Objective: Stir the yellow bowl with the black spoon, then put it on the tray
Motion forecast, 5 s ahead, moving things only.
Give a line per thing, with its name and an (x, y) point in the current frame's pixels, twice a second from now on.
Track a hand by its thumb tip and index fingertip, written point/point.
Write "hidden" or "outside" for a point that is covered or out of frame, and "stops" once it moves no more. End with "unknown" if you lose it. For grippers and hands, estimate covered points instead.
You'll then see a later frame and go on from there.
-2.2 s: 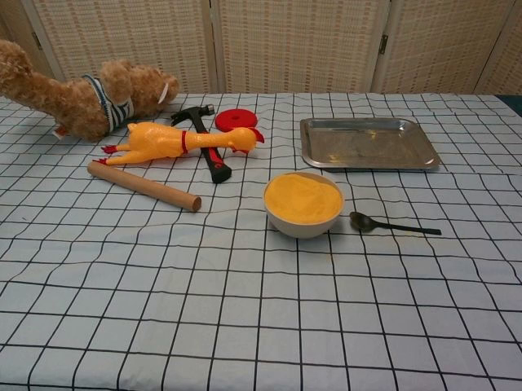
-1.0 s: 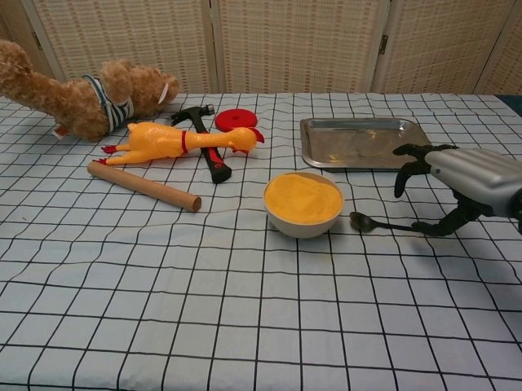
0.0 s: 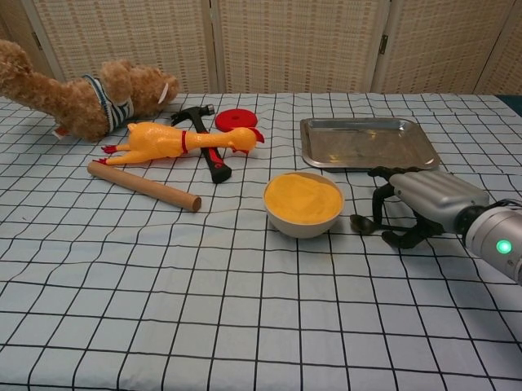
black spoon: (391, 227) (394, 218) (389, 192) (350, 170) (319, 183) (318, 189) stops
silver five-fingered robot hand: (383, 235)/(378, 223) (384, 222)/(383, 217) (381, 196)/(380, 190) (342, 175)/(341, 169) (314, 190)/(312, 182) (324, 191)/(318, 181) (363, 174)/(356, 162) (364, 179)/(358, 171) (360, 183)/(356, 177) stops

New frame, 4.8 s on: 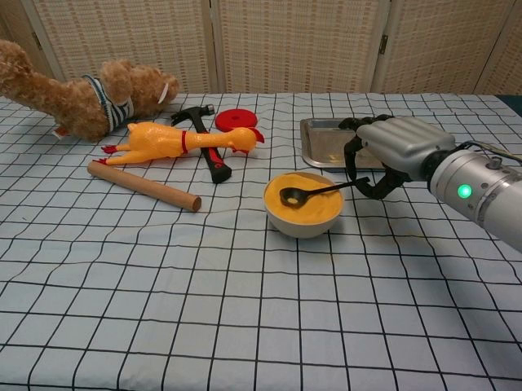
black spoon: (318, 191) (324, 189) (323, 194) (326, 197) (326, 196) (325, 193) (325, 191) (320, 176) (325, 188) (325, 193) (316, 179)
silver five-fingered robot hand: (358, 184)/(353, 179) (362, 187)/(359, 182) (364, 186)/(356, 177) (365, 185)/(360, 180) (365, 185)/(361, 180) (366, 186)/(362, 181) (368, 189)/(366, 185) (364, 168)/(361, 164) (368, 170)/(364, 166) (365, 173)/(360, 169) (357, 160)/(353, 156)

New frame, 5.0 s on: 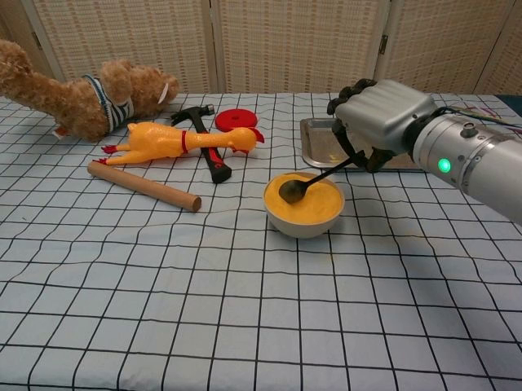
black spoon: (316, 179) (321, 195) (320, 195) (318, 182) (323, 165) (316, 175) (320, 187) (325, 177) (325, 178) (328, 184) (332, 195)
silver five-fingered robot hand: (357, 160)/(353, 156) (363, 175)/(359, 171) (358, 176)/(354, 171) (357, 167)/(353, 162) (364, 151)/(360, 146) (356, 165)/(353, 160) (362, 173)/(358, 169) (366, 162)/(362, 157) (366, 164)/(362, 160) (371, 166)/(367, 162) (374, 178)/(369, 173)

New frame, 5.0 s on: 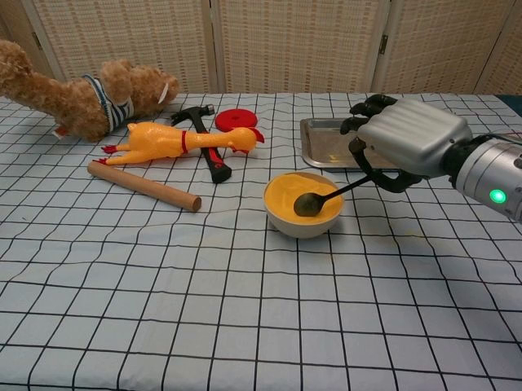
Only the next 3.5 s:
black spoon: (332, 195) (322, 184) (319, 173) (324, 173) (348, 145) (364, 141) (360, 156) (360, 156)
silver five-fingered robot hand: (374, 178)/(369, 173) (360, 165)/(356, 161) (362, 161)/(358, 156) (366, 165)/(363, 160) (389, 141)/(385, 136) (401, 132)/(393, 114) (396, 137)/(381, 100) outside

